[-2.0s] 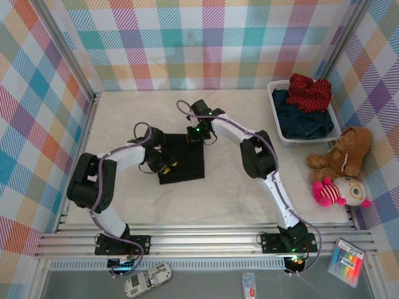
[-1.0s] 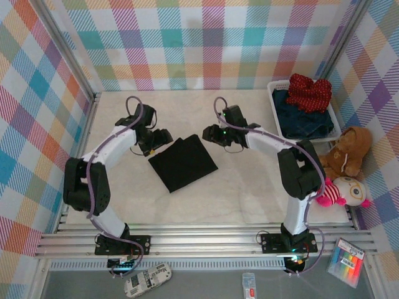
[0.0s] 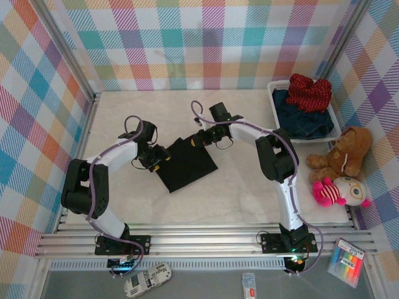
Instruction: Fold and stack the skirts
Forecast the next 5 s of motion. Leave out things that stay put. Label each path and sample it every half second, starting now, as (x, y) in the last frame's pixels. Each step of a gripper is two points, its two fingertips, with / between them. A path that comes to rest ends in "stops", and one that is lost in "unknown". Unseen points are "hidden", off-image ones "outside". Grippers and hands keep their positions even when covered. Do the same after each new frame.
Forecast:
black skirt: (183, 163) (183, 161) (183, 159) (182, 158) (182, 158) (179, 159) (177, 158) (175, 154) (151, 144) (128, 131) (123, 126)
robot's left gripper: (158, 166)/(167, 159) (161, 169)/(161, 168) (159, 169)/(159, 168) (153, 160)/(158, 157) (168, 165)/(172, 161) (157, 168)/(167, 161) (161, 156)/(183, 152) (169, 163)/(189, 162) (144, 146)/(164, 149) (114, 132)/(133, 135) (113, 128)/(133, 130)
robot's right gripper: (192, 144)/(193, 144) (188, 137)/(188, 137) (196, 137)/(198, 137) (191, 158)/(191, 158) (190, 158)/(190, 158) (191, 153)/(196, 156) (212, 132)/(230, 142) (216, 135)/(234, 144) (222, 132)/(240, 141) (223, 129)/(241, 139) (233, 127)/(253, 135)

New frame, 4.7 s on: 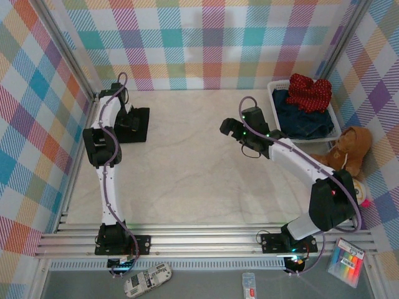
red polka-dot skirt: (309, 93) (309, 93) (309, 93) (307, 93) (290, 90) (246, 103) (203, 141) (204, 156) (204, 153) (202, 134) (201, 115)
robot's left gripper: (113, 128)/(132, 131) (114, 127)/(133, 129) (115, 112)/(134, 104) (120, 130)/(136, 117) (119, 130)/(136, 117) (123, 130)/(138, 117) (135, 132)/(151, 120) (143, 146)/(160, 134) (150, 161)/(165, 148) (165, 162)/(165, 161) (150, 94)/(150, 93)
robot's right gripper: (225, 127)/(244, 137) (259, 117)/(280, 124) (299, 101)/(320, 108) (308, 101)/(319, 104) (306, 86)/(307, 86) (239, 80)/(240, 80) (229, 134)/(242, 142) (216, 148)/(234, 147) (207, 156)/(223, 153) (215, 151)/(215, 151) (242, 106)/(242, 106)

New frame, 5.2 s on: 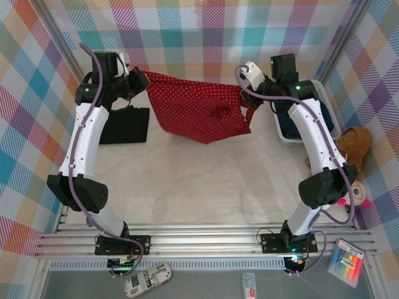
red polka-dot skirt: (200, 107) (199, 146) (199, 148) (199, 148) (199, 148) (201, 148) (201, 148) (201, 148) (197, 147) (196, 152) (196, 154)
robot's left gripper: (146, 81)/(146, 81) (149, 160)/(161, 150) (142, 167)/(157, 153) (148, 173)/(159, 165) (154, 170)/(162, 166) (157, 160)/(157, 160) (156, 156)/(157, 156) (155, 162)/(157, 162) (148, 161)/(151, 159) (145, 172)/(152, 166) (147, 176)/(153, 173)
robot's right gripper: (243, 92)/(243, 92) (232, 159)/(243, 145) (224, 171)/(238, 158) (228, 165)/(247, 160) (226, 164)/(245, 160) (227, 165)/(246, 162) (223, 177)/(239, 173) (219, 193)/(229, 186) (224, 180)/(224, 180) (225, 196)/(225, 196) (224, 198)/(224, 198)

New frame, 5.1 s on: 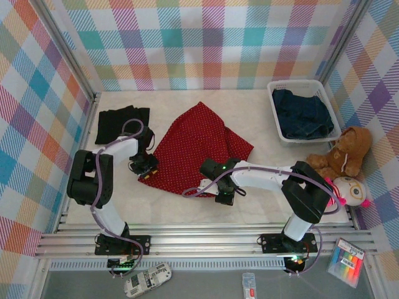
red polka-dot skirt: (196, 154) (196, 151) (181, 136) (171, 123) (182, 139) (192, 154) (194, 157) (193, 157) (188, 157) (185, 158) (184, 159)
robot's left gripper: (149, 176)/(153, 173) (146, 161)/(146, 161) (133, 117)/(133, 117) (105, 74)/(105, 74) (108, 78)/(108, 78) (156, 93)/(169, 87) (154, 114)/(172, 104) (151, 163)/(168, 151) (148, 177)/(166, 164) (141, 191)/(159, 178) (132, 187)/(150, 171)
robot's right gripper: (224, 198)/(224, 198) (225, 193)/(225, 192) (227, 149)/(227, 148) (229, 115)/(230, 114) (235, 134)/(235, 133) (236, 115)/(246, 105) (239, 109)/(258, 111) (233, 135)/(248, 144) (232, 151)/(237, 153) (222, 149)/(222, 149) (230, 161)/(240, 167)

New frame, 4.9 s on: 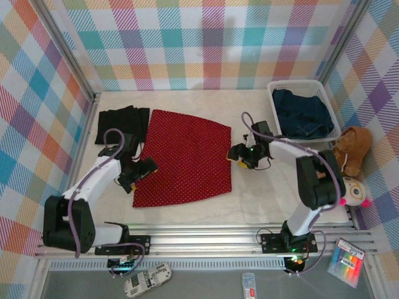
red polka-dot skirt: (184, 159) (184, 159) (184, 159) (184, 159) (184, 159) (183, 159) (184, 156) (185, 145) (185, 137) (186, 136) (186, 134)
robot's left gripper: (136, 187)/(153, 172) (128, 201)/(141, 183) (130, 210)/(140, 195) (131, 214)/(142, 199) (134, 211)/(143, 198) (135, 212)/(139, 207) (133, 196)/(134, 196) (130, 144)/(130, 144) (137, 110)/(137, 110) (142, 110)/(143, 110) (143, 114)/(159, 102)
robot's right gripper: (228, 158)/(238, 164) (227, 180)/(236, 190) (224, 185)/(230, 192) (225, 189)/(228, 194) (226, 190)/(226, 191) (226, 191)/(226, 191) (229, 179)/(229, 180) (235, 148)/(235, 149) (232, 124)/(232, 125) (232, 126)/(233, 126) (232, 118)/(241, 128)

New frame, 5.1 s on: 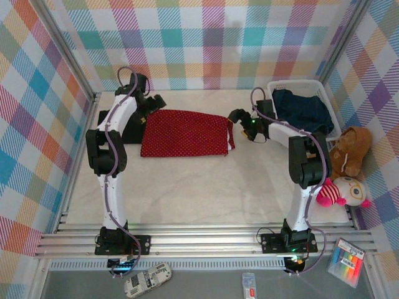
red polka-dot skirt: (186, 134) (186, 134) (197, 138) (196, 138) (196, 136) (196, 136) (200, 135) (195, 134) (189, 136) stops
robot's left gripper: (146, 119)/(162, 107) (168, 135)/(184, 125) (178, 138)/(195, 128) (194, 125)/(209, 115) (201, 122)/(215, 112) (176, 122)/(193, 112) (154, 147)/(165, 141) (165, 145)/(166, 144) (167, 144)/(168, 143) (166, 144)/(168, 143) (156, 138)/(158, 137)
robot's right gripper: (229, 119)/(240, 131) (207, 126)/(220, 136) (227, 131)/(241, 143) (233, 145)/(242, 158) (228, 143)/(235, 155) (237, 146)/(237, 147) (241, 143)/(242, 144) (234, 127)/(235, 127) (176, 152)/(176, 151) (181, 152)/(183, 148) (189, 132)/(191, 130)

